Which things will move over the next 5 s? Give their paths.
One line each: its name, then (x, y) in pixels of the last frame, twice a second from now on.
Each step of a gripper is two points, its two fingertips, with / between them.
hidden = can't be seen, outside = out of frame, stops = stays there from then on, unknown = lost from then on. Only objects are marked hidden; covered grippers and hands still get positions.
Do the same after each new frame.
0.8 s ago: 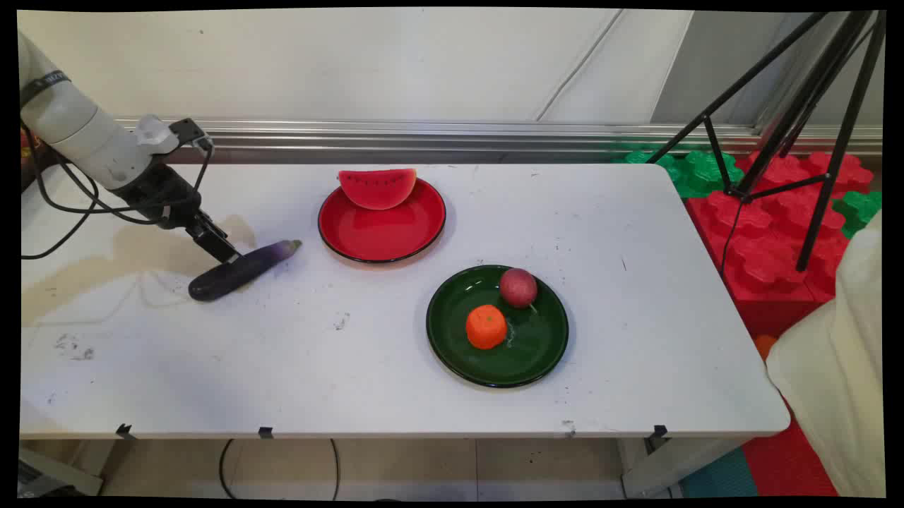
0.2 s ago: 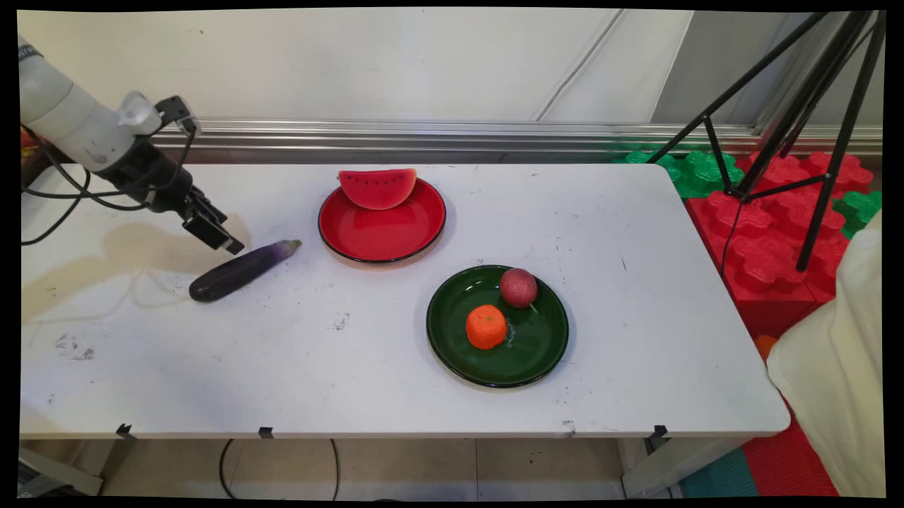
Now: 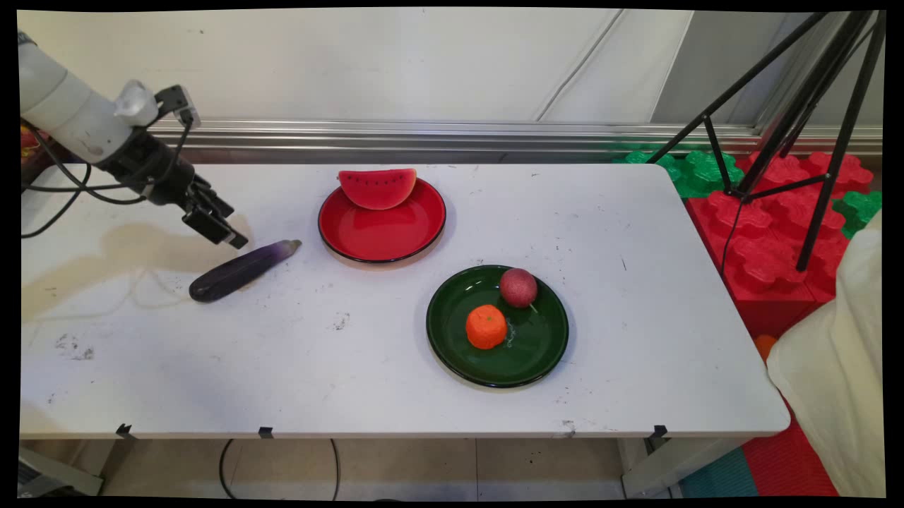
black robot gripper: (244, 244)/(232, 212) (262, 235)/(256, 199) (295, 233)/(297, 192) (336, 241)/(343, 195) (382, 268)/(390, 219) (425, 295)/(430, 246) (458, 317)/(465, 271) (471, 334)/(477, 287) (481, 347)/(487, 301) (484, 345)/(489, 304) (485, 341)/(489, 306)

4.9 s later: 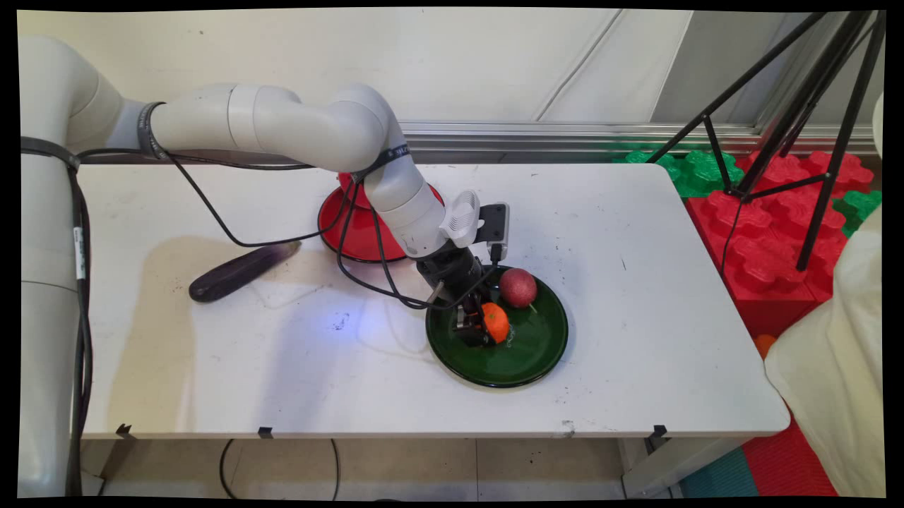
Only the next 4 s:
orange tangerine: (489, 323) (486, 321) (478, 312) (467, 299) (439, 283) (400, 270) (355, 266) (327, 268) (321, 274)
black robot gripper: (486, 341)/(490, 306) (483, 339)/(487, 304) (475, 331)/(479, 295) (463, 319)/(469, 282) (435, 303)/(441, 266) (397, 290)/(402, 253) (351, 286)/(356, 249) (324, 288)/(328, 252) (318, 291)/(322, 257)

